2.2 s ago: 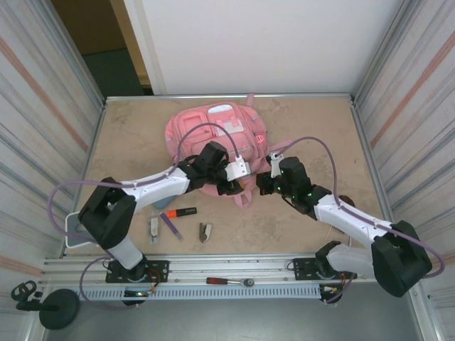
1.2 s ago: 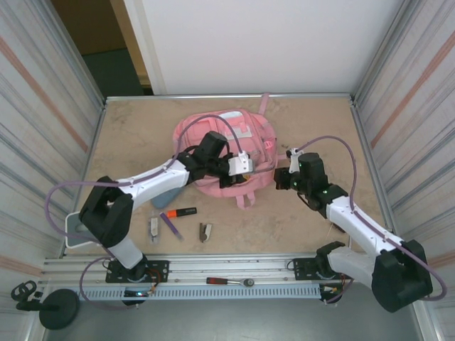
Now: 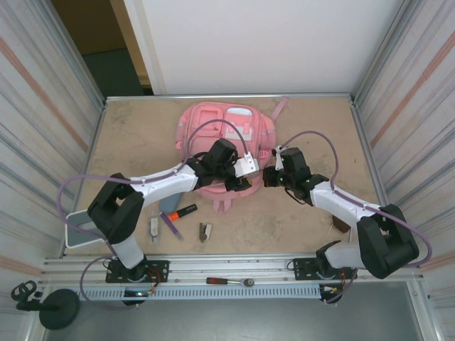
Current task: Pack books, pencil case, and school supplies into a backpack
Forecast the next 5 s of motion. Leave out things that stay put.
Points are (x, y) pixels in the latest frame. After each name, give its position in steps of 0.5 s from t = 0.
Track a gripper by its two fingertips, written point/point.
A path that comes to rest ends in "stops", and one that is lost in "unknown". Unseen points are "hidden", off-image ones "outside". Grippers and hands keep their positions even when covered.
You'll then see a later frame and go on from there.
pink backpack: (225, 150) (226, 149) (227, 148) (233, 148) (241, 148) (250, 148) (249, 146) (246, 145) stops
robot's left gripper: (247, 168)/(251, 181) (249, 174)/(250, 176) (239, 166)/(240, 167) (239, 168)/(239, 169) (242, 170)/(243, 171) (254, 170)/(254, 171) (223, 160)/(224, 163) (194, 142)/(209, 144) (233, 163)/(252, 170) (235, 165)/(251, 172) (237, 169)/(246, 173)
robot's right gripper: (263, 172)/(263, 172) (267, 171)/(267, 171) (276, 160)/(276, 160) (278, 158)/(284, 160) (270, 145)/(277, 152) (291, 155)/(291, 155) (273, 178)/(277, 180) (269, 166)/(277, 168) (269, 176)/(272, 177) stops

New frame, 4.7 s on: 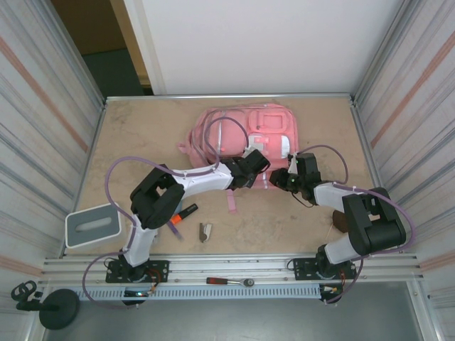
robot's left gripper: (235, 165)/(249, 172) (239, 170)/(246, 173) (239, 173)/(245, 176) (239, 173)/(242, 175) (244, 172)/(244, 172) (240, 173)/(245, 175) (239, 173)/(249, 177) (243, 172)/(244, 172) (240, 172)/(240, 172) (238, 168)/(245, 171) (243, 170)/(250, 172)

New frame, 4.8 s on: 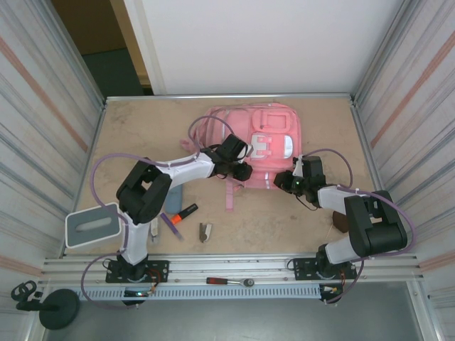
robot's left gripper: (242, 169)/(249, 172) (244, 170)/(250, 172) (244, 172)/(249, 173) (246, 175)/(250, 176) (246, 175)/(250, 176) (243, 175)/(244, 175) (235, 173)/(235, 173) (236, 174)/(237, 174) (237, 175)/(237, 175) (239, 176)/(239, 176) (235, 174)/(235, 174)
robot's right gripper: (274, 179)/(275, 180) (274, 179)/(275, 180) (274, 179)/(275, 180) (274, 179)/(275, 180) (274, 179)/(275, 180) (275, 180)/(276, 180) (282, 179)/(284, 180) (268, 184)/(279, 190) (266, 182)/(275, 191) (290, 176)/(290, 176) (293, 168)/(294, 169)

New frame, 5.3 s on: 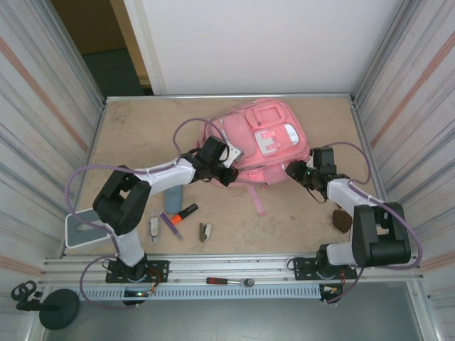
robot's left gripper: (237, 174)/(237, 174) (243, 178)/(243, 178) (246, 178)/(247, 179) (246, 178)/(248, 179) (246, 178)/(249, 179) (247, 174)/(247, 174) (241, 171)/(241, 171) (242, 172)/(242, 173) (234, 173)/(235, 174) (234, 171)/(234, 171) (234, 163)/(235, 164)
robot's right gripper: (288, 169)/(294, 173) (274, 177)/(280, 182) (275, 178)/(276, 178) (276, 178)/(276, 179) (276, 178)/(276, 178) (282, 177)/(282, 177) (286, 173)/(286, 173) stops

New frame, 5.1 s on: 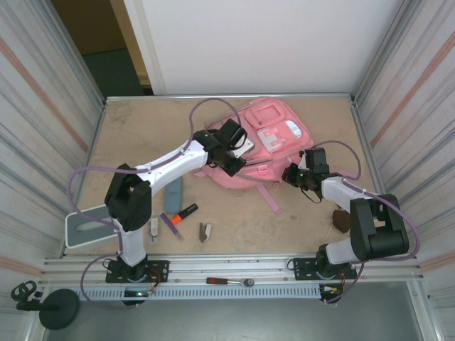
robot's left gripper: (235, 164)/(235, 164) (234, 173)/(235, 173) (236, 177)/(237, 177) (235, 178)/(237, 179) (234, 175)/(234, 175) (234, 174)/(234, 174) (233, 173)/(233, 173) (231, 170)/(231, 170) (228, 167)/(228, 167) (227, 162)/(227, 163) (232, 170)/(233, 170)
robot's right gripper: (284, 174)/(284, 174) (284, 175)/(284, 175) (285, 175)/(285, 175) (285, 175)/(285, 175) (274, 168)/(284, 168) (247, 170)/(257, 162) (246, 172)/(252, 163) (246, 165)/(246, 164) (248, 163)/(248, 162) (248, 162)/(248, 161) (249, 167)/(250, 166)

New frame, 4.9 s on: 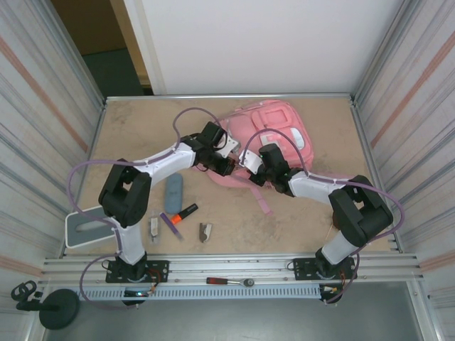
pink backpack: (259, 144) (263, 146) (264, 146) (264, 146) (264, 146) (264, 146) (270, 146) (274, 148) stops
robot's left gripper: (231, 168)/(231, 169) (233, 173)/(236, 175) (235, 175)/(236, 175) (243, 174)/(243, 175) (235, 172)/(235, 172) (214, 161)/(214, 162) (233, 170)/(233, 170) (239, 175)/(239, 175) (239, 175)/(239, 175) (226, 166)/(227, 166) (215, 150)/(216, 150)
robot's right gripper: (249, 166)/(249, 165) (250, 168)/(250, 168) (251, 169)/(251, 168) (251, 168)/(251, 167) (251, 167)/(251, 167) (250, 167)/(251, 166) (265, 169)/(273, 163) (249, 169)/(260, 161) (243, 163)/(252, 155) (253, 160)/(253, 159) (260, 160)/(260, 160)

